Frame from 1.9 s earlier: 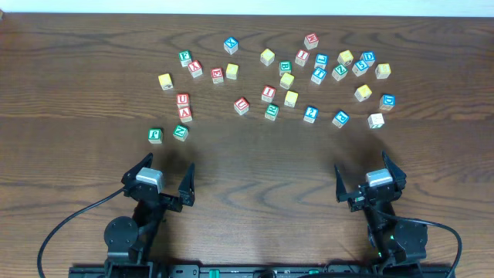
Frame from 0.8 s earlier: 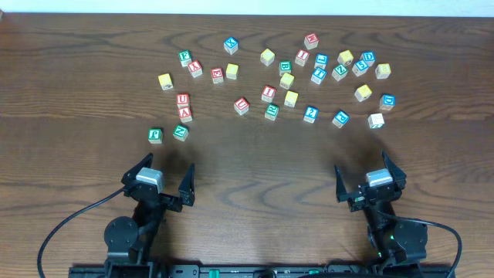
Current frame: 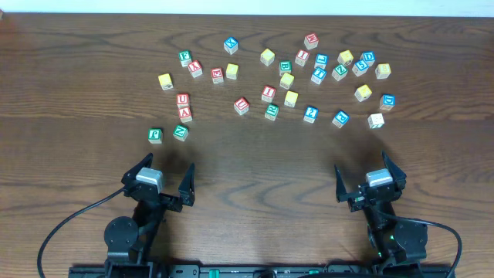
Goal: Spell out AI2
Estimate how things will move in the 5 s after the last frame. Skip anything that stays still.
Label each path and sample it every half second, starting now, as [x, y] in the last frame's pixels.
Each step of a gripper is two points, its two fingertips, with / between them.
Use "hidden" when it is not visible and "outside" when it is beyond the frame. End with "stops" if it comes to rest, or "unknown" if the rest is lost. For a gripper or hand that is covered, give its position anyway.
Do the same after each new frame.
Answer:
robot's left gripper: [153, 155]/[192, 165] [127, 142]/[172, 146] [109, 73]/[159, 73] [134, 97]/[176, 95] [150, 112]/[186, 103] [150, 109]/[186, 98] [152, 111]/[187, 101] [158, 111]/[193, 104] [159, 111]/[193, 104] [167, 109]/[201, 102] [169, 114]/[202, 108]

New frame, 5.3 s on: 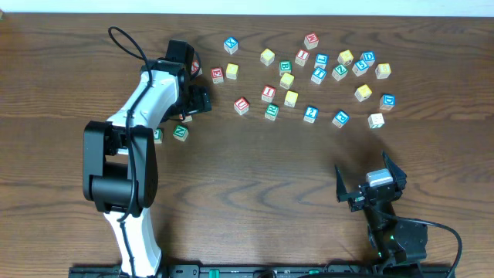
robot's left gripper: [169, 114]/[202, 108] [169, 114]/[202, 108] [169, 115]/[202, 109] [170, 115]/[202, 109] [170, 120]/[202, 113] [175, 116]/[199, 111] [180, 115]/[194, 112] [182, 115]/[192, 112] [183, 115]/[192, 113] [183, 116]/[191, 114] [173, 96]/[183, 94]

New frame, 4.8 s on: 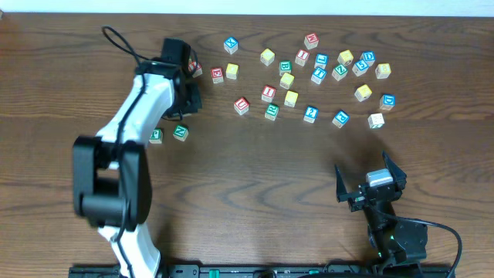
robot's left gripper: [179, 105]/[188, 104] [175, 106]/[186, 105] [201, 134]/[211, 134] [212, 150]/[221, 150] [219, 156]/[228, 155] [221, 158]/[230, 157] [223, 155]/[232, 155] stops

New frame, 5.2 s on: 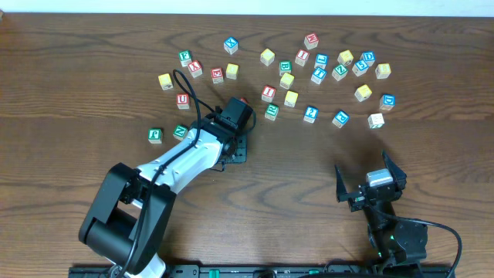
robot's left gripper: [225, 153]/[235, 153] [221, 153]/[240, 154] [219, 149]/[243, 151] [223, 130]/[251, 134] [225, 100]/[261, 111] [230, 82]/[266, 95] [238, 76]/[272, 89] [244, 74]/[277, 87] [249, 85]/[281, 97] [253, 86]/[284, 98] [255, 83]/[285, 95]

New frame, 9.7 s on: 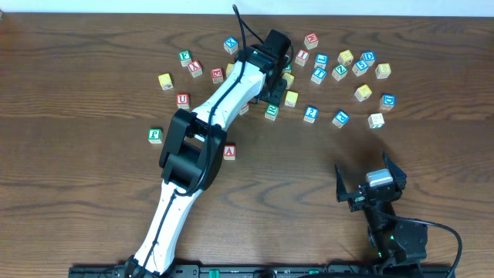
robot's left gripper: [261, 90]/[276, 97] [261, 89]/[276, 96] [262, 89]/[276, 95] [264, 90]/[274, 94] [265, 90]/[273, 94] [265, 90]/[273, 94] [265, 91]/[273, 94] [267, 61]/[276, 65] [240, 76]/[251, 79] [234, 90]/[244, 94] [226, 118]/[236, 120]

